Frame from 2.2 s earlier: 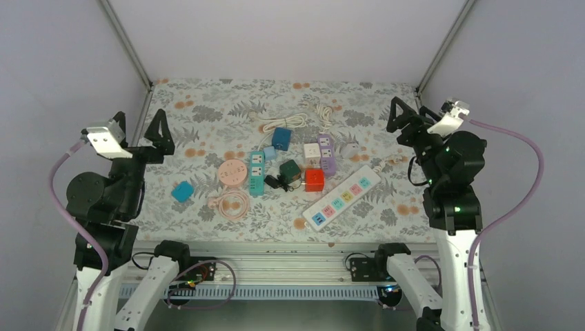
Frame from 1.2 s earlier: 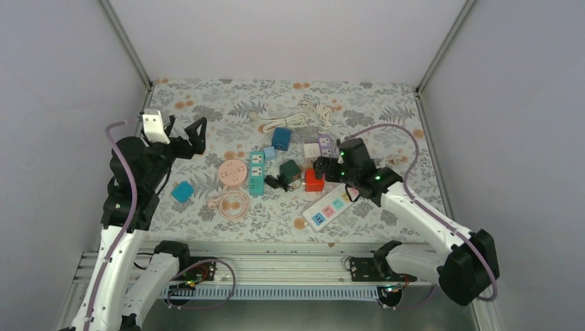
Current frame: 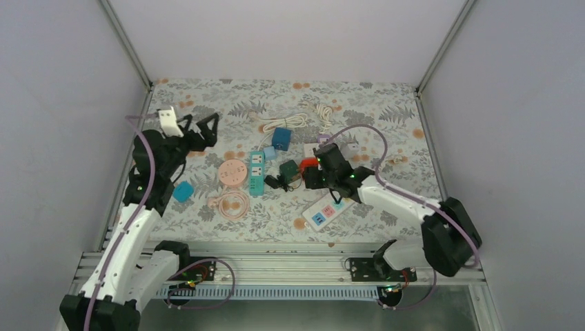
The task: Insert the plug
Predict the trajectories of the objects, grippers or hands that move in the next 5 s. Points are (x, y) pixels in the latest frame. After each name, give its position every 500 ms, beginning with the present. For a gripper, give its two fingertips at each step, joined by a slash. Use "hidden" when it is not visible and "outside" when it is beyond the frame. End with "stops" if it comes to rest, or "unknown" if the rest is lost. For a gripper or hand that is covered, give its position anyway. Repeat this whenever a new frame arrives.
red cube adapter: (310, 168) (298, 157) (288, 150) (287, 147) (287, 146) (286, 145) (290, 146) (301, 138) (336, 153) (358, 171) (366, 175)
robot's left gripper: (192, 116)/(217, 115) (253, 135)/(268, 138) (276, 146)/(288, 143) (279, 150)/(288, 147) (272, 137)/(279, 141) (280, 140)/(279, 148) (286, 143)/(285, 150) (257, 117)/(274, 127) (196, 112)/(227, 120) (187, 122)/(219, 129) (187, 122)/(219, 127)
robot's right gripper: (303, 175)/(320, 173) (289, 164)/(303, 157) (280, 159)/(294, 152) (277, 159)/(296, 151) (296, 144)/(307, 135) (291, 152)/(288, 144) (291, 152)/(288, 147) (294, 136)/(301, 137) (333, 153)/(349, 162) (353, 166)/(368, 178) (363, 169)/(377, 182)

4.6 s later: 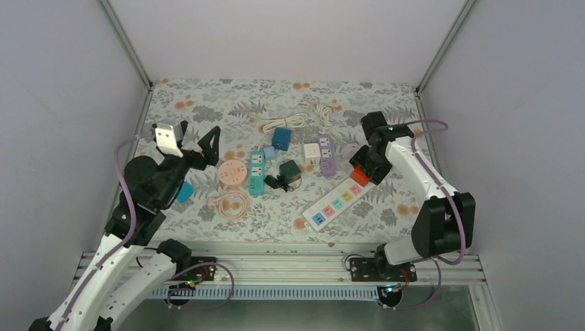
red cube adapter: (362, 175) (367, 175) (366, 179) (366, 180) (365, 180) (364, 181) (364, 181) (366, 180) (372, 177) (376, 174) (377, 173)
white power strip with colored sockets: (341, 198) (341, 198) (341, 198) (341, 198) (342, 198) (342, 198) (342, 198) (344, 197) (349, 193) stops
robot's left gripper: (186, 122)/(218, 128) (187, 122)/(219, 127) (188, 122)/(220, 127) (190, 122)/(222, 128) (192, 122)/(224, 128) (193, 123)/(224, 128) (194, 123)/(225, 128) (195, 123)/(227, 128) (196, 123)/(227, 128) (204, 123)/(235, 129) (206, 123)/(236, 128)
robot's right gripper: (357, 168)/(371, 180) (362, 169)/(376, 182) (361, 171)/(375, 184) (362, 173)/(375, 186) (362, 172)/(375, 186) (362, 173)/(374, 187) (361, 176)/(373, 188) (367, 171)/(378, 184) (371, 169)/(383, 181) (373, 145)/(395, 164) (348, 140)/(362, 154)

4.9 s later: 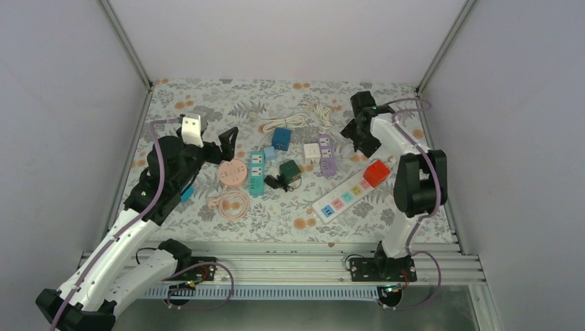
small white charger plug: (349, 150) (349, 150) (348, 148) (329, 116) (295, 124) (287, 126) (286, 128) (288, 131) (304, 136) hidden hidden
robot's left gripper: (206, 123)/(236, 129) (207, 123)/(237, 128) (211, 122)/(240, 128) (245, 121)/(267, 128) (270, 125)/(278, 128) (278, 125)/(279, 128) (281, 130)/(282, 131) (281, 136)/(282, 139) (259, 130)/(277, 135) (245, 127)/(268, 132) (230, 125)/(256, 133)
robot's right gripper: (350, 137)/(366, 152) (345, 146)/(352, 154) (346, 145)/(351, 150) (327, 118)/(332, 120) (296, 129)/(297, 128) (292, 131)/(292, 128) (290, 132)/(290, 130) (289, 135)/(289, 132) (302, 135)/(307, 132) (343, 159)/(350, 157) (346, 174)/(352, 171)

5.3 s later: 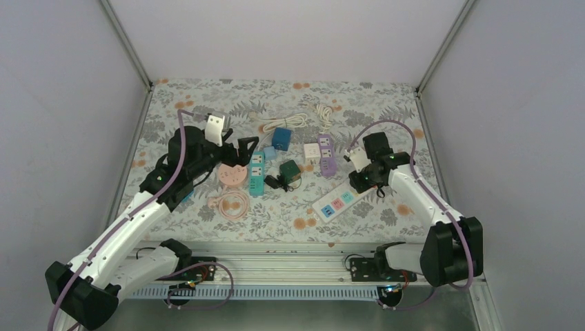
robot's left gripper: (232, 130)/(258, 139) (233, 133)/(258, 142) (233, 133)/(259, 142) (233, 133)/(259, 143) (233, 134)/(259, 143) (232, 134)/(258, 143) (233, 134)/(259, 143) (233, 134)/(259, 143) (231, 133)/(257, 142) (227, 131)/(254, 138) (223, 125)/(250, 128)
robot's right gripper: (352, 183)/(358, 180) (352, 181)/(358, 177) (350, 182)/(357, 178) (350, 183)/(356, 179) (350, 184)/(356, 180) (350, 191)/(360, 183) (351, 185)/(359, 179) (351, 183)/(356, 179) (344, 178)/(359, 166) (337, 142)/(355, 135) (313, 149)/(333, 148)

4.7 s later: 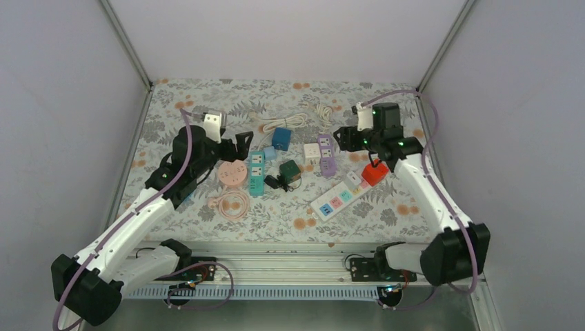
white cube adapter: (312, 153) hidden hidden (304, 131) (292, 109) (297, 110) (298, 119) (299, 127) (299, 131) (291, 133) (296, 146)
robot's left gripper: (224, 128)/(252, 133) (224, 126)/(251, 128) (225, 127)/(252, 128) (231, 126)/(256, 129) (262, 124)/(287, 133) (275, 119)/(302, 131) (262, 98)/(289, 108) (282, 122)/(302, 131) (287, 130)/(301, 135) (290, 134)/(302, 137) (287, 141)/(301, 149)
robot's right gripper: (334, 135)/(352, 132) (304, 155)/(326, 153) (303, 154)/(318, 152) (296, 134)/(312, 133) (292, 107)/(302, 113) (295, 110)/(304, 114) (291, 126)/(303, 113) (291, 139)/(300, 121) (290, 144)/(299, 126) (290, 147)/(304, 125) (327, 139)/(351, 135)

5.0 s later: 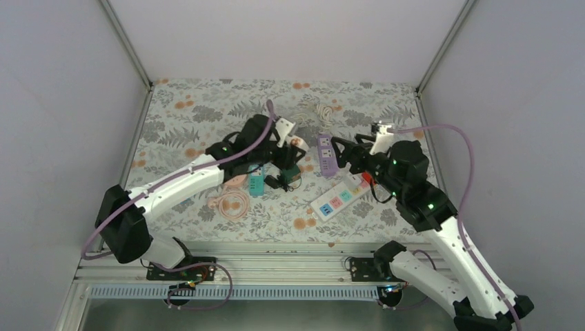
white cube adapter: (297, 148) (326, 177) hidden hidden hidden hidden hidden hidden hidden hidden hidden
robot's left gripper: (289, 143)/(304, 152) (319, 175)/(332, 188) (331, 187)/(343, 200) (334, 188)/(346, 201) (334, 192)/(346, 206) (332, 192)/(345, 205) (333, 193)/(346, 206) (333, 193)/(346, 207) stops
robot's right gripper: (332, 139)/(356, 137) (367, 146)/(395, 156) (379, 150)/(406, 163) (394, 154)/(418, 168) (394, 154)/(418, 168) (393, 153)/(418, 168) (399, 152)/(424, 168) stops

